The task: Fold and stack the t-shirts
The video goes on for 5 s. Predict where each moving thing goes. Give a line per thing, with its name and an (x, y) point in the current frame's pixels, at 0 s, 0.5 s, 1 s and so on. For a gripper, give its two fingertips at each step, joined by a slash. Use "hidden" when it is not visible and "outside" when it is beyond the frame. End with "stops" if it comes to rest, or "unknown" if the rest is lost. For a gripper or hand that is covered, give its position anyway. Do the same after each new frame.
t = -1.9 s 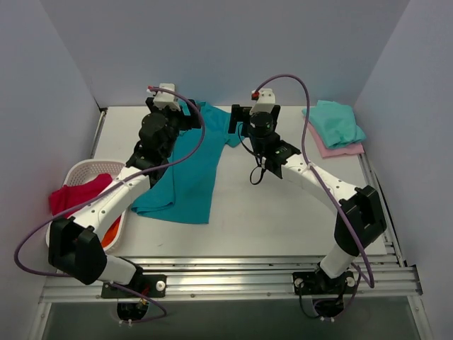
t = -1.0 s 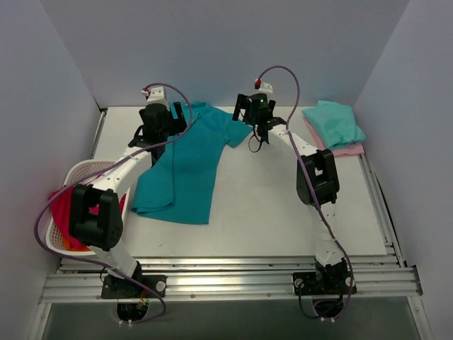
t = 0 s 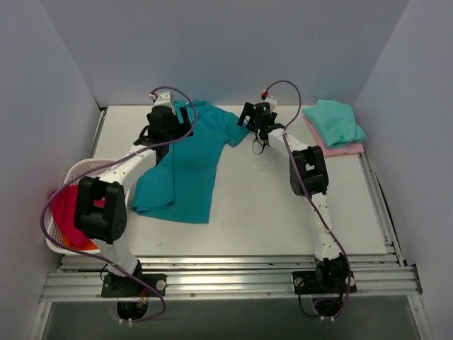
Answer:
teal t-shirt: (188, 163) (188, 163) (188, 163) (190, 162) (193, 162) (195, 162) (197, 162) (225, 164) (260, 169) (255, 185) (239, 190)
robot's left gripper: (169, 130)/(190, 126) (170, 132)/(190, 129) (182, 148)/(204, 146) (199, 201)/(222, 204) (193, 224)/(215, 227) (200, 221)/(213, 223) (202, 220)/(202, 220) (173, 161)/(173, 161) (151, 131)/(151, 131) (98, 137)/(98, 137) (147, 125)/(147, 125)
robot's right gripper: (239, 122)/(257, 128) (240, 125)/(245, 127) (244, 129)/(246, 130) (251, 133)/(252, 134) (256, 133)/(257, 134) (256, 133)/(257, 134) (257, 135)/(258, 135) (269, 83)/(271, 84) (364, 102)/(365, 101) (397, 102)/(399, 101) (296, 76)/(298, 76)

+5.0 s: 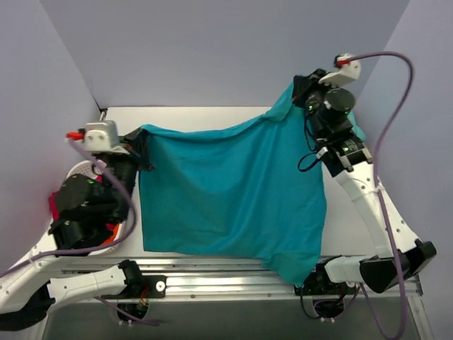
teal t-shirt: (239, 191) (227, 171) (219, 157) (219, 157) (219, 157) (220, 158) (223, 160) (226, 162) (238, 172) (241, 176) (241, 176)
robot's left gripper: (147, 125)/(147, 125) (164, 111)/(164, 111) (145, 117)/(161, 108) (130, 99)/(149, 88) (149, 164)/(168, 154) (154, 174)/(173, 164) (163, 177)/(168, 173) (167, 180)/(167, 180) (176, 194)/(176, 194) (169, 202)/(185, 192) (165, 201)/(182, 192)
robot's right gripper: (296, 76)/(298, 76) (276, 94)/(277, 94) (267, 100)/(286, 110) (288, 89)/(310, 103) (281, 147)/(302, 160) (272, 167)/(291, 179) (279, 173)/(280, 174) (285, 174)/(286, 174) (301, 185)/(302, 186) (301, 191)/(317, 210) (293, 144)/(311, 162)

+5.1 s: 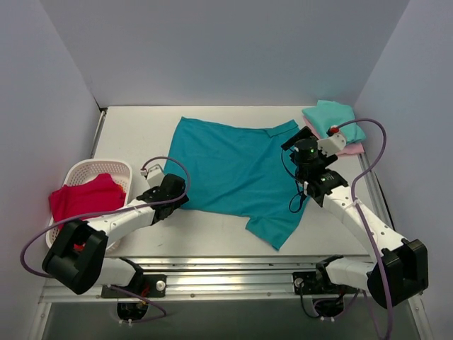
teal t-shirt: (241, 176) (241, 176) (239, 180) (234, 189) stops
robot's left gripper: (165, 206)/(181, 196) (179, 192)/(179, 192) (182, 204)/(182, 204) (166, 224)/(184, 215) (156, 165)/(178, 153) (142, 144)/(163, 132) (143, 141)/(163, 129) (146, 142)/(166, 130) stops
robot's right gripper: (291, 140)/(309, 157) (298, 137)/(315, 155) (302, 137)/(319, 155) (305, 137)/(322, 155) (277, 118)/(295, 133) (252, 119)/(267, 130) (254, 124)/(269, 135) (254, 127)/(270, 138) (256, 129)/(272, 140) (256, 126)/(272, 137) (257, 124)/(272, 136)

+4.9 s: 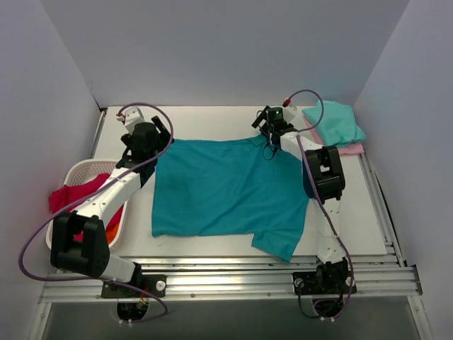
robot's right gripper: (257, 124)/(272, 135) (258, 127)/(274, 138) (259, 128)/(275, 139) (258, 125)/(272, 135) (265, 130)/(266, 130) (262, 124)/(263, 125) (249, 99)/(253, 108) (258, 105)/(263, 117) (278, 88)/(292, 100) (259, 127)/(277, 138) (252, 119)/(270, 130)

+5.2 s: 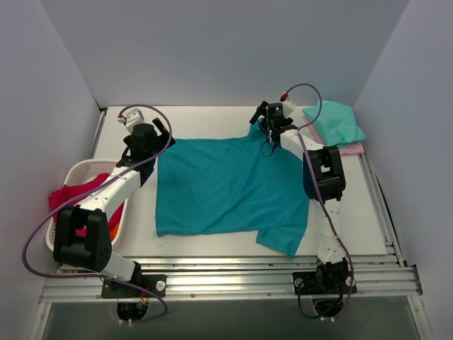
teal t-shirt: (234, 187) (234, 186) (234, 183) (234, 183) (231, 179) (227, 174) (227, 174) (227, 174) (227, 174) (226, 181) (227, 178)
robot's left gripper: (150, 146)/(169, 134) (150, 145)/(169, 134) (150, 145)/(168, 133) (150, 146)/(169, 134) (150, 148)/(169, 137) (150, 148)/(168, 137) (150, 148)/(168, 137) (176, 180)/(196, 172) (179, 207)/(199, 200) (182, 221)/(202, 215) (172, 219)/(193, 211)
robot's right gripper: (254, 119)/(272, 130) (254, 122)/(271, 133) (251, 120)/(269, 131) (249, 117)/(266, 128) (241, 111)/(257, 122) (214, 101)/(226, 108) (237, 92)/(262, 97) (291, 146)/(311, 164) (296, 173)/(314, 192) (274, 198)/(295, 214) (277, 186)/(298, 203)

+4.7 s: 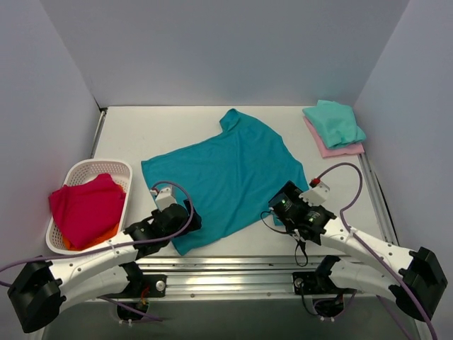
teal t-shirt: (226, 181) (227, 174) (228, 167) (224, 163) stops
robot's left gripper: (178, 224)/(199, 218) (174, 192)/(192, 181) (177, 176)/(192, 165) (160, 164)/(175, 152) (148, 146)/(163, 134) (161, 188)/(180, 176) (152, 211)/(169, 198) (149, 202)/(165, 188) (147, 198)/(162, 185) (156, 193)/(158, 190) (152, 196)/(153, 195)
robot's right gripper: (277, 197)/(298, 214) (274, 182)/(297, 198) (275, 178)/(298, 193) (277, 177)/(300, 193) (281, 176)/(304, 191) (279, 184)/(301, 197) (275, 188)/(298, 200) stops

